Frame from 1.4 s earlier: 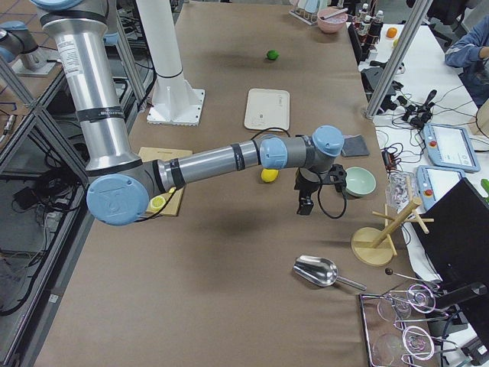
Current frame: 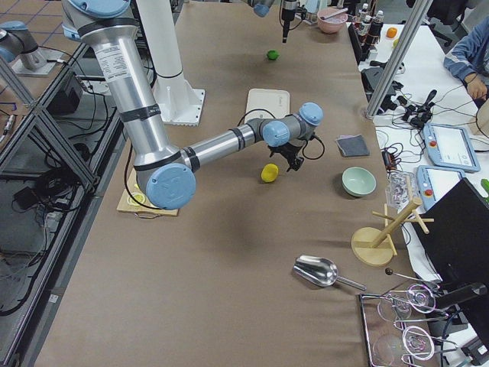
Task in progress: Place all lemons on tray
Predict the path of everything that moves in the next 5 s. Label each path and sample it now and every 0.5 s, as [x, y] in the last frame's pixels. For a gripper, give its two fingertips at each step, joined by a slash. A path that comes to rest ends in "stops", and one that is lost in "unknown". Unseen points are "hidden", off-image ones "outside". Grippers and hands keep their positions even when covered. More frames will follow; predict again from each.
yellow lemon: [270, 173] [270, 173] [270, 173] [270, 173] [270, 172] [271, 170] [274, 154] [276, 134] [268, 117] stops
green lime: [273, 55] [273, 55] [273, 55] [273, 55] [273, 55] [273, 55] [280, 53] [287, 53] [283, 73] hidden hidden
left gripper: [291, 171]/[298, 167] [281, 171]/[290, 169] [271, 172]/[282, 171] [266, 172]/[278, 174] [265, 172]/[277, 177] [266, 169]/[278, 174] [270, 152]/[280, 160] [274, 131]/[280, 141] [266, 115]/[270, 126] stops
right gripper: [284, 43]/[284, 40] [281, 50]/[281, 46] [277, 56]/[278, 51] [275, 59]/[275, 54] [272, 59]/[273, 54] [270, 58]/[273, 54] [276, 56]/[279, 52] [283, 56]/[286, 52] [277, 76]/[280, 71] [274, 82]/[276, 78] [270, 89]/[272, 85]

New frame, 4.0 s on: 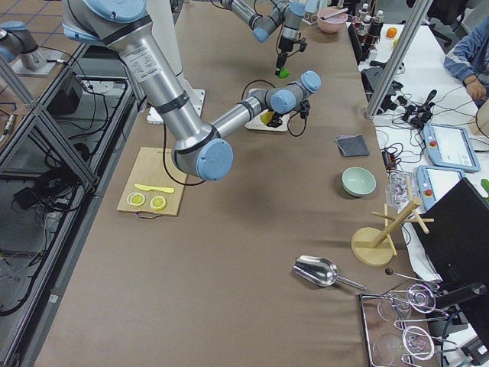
green lime: [283, 73] hidden hidden hidden hidden hidden hidden [273, 97] stops
left gripper: [266, 115]/[270, 126] [265, 114]/[269, 125] [264, 113]/[268, 124] [266, 113]/[270, 125] [270, 115]/[274, 126] [275, 123]/[279, 132] [282, 146]/[287, 150] [288, 168]/[294, 167] [298, 203]/[303, 201] [289, 234]/[294, 232] [277, 254]/[280, 252]
right gripper: [277, 76]/[280, 71] [274, 82]/[276, 78] [270, 89]/[272, 85] [275, 78]/[277, 74] [288, 52]/[289, 48] [296, 34]/[297, 31] outside outside outside outside outside

